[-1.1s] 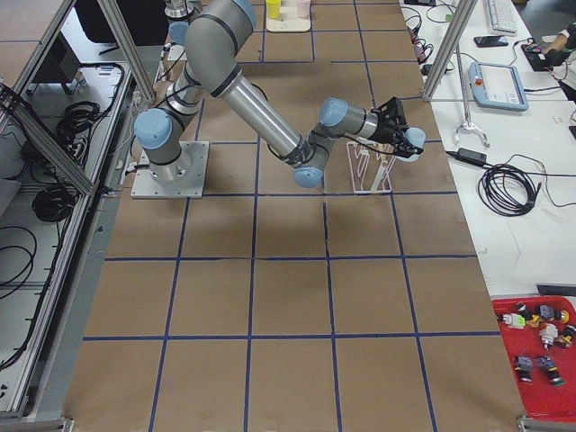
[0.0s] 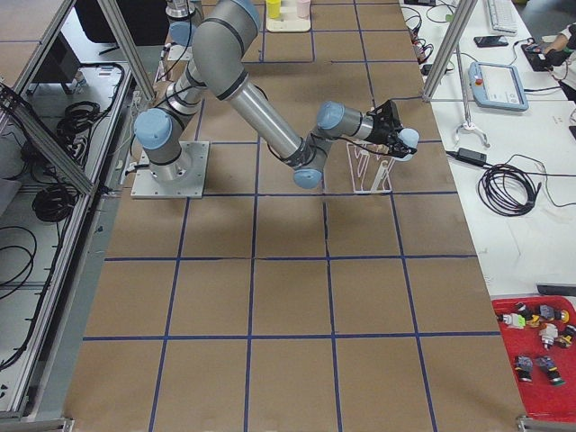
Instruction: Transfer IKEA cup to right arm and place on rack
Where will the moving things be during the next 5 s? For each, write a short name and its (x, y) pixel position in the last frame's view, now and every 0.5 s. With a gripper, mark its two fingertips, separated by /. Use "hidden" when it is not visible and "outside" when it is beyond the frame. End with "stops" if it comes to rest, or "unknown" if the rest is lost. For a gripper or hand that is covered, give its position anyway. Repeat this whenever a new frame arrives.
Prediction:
light blue cup: (406, 144) (400, 154) (396, 161) stops
robot's right gripper: (413, 136)/(416, 152) (412, 130)/(416, 153) (413, 116)/(417, 138) (394, 80)/(399, 99) (352, 74)/(355, 91) (311, 59)/(313, 76) (298, 50)/(299, 67) (306, 44)/(307, 61) (321, 45)/(324, 62) stops

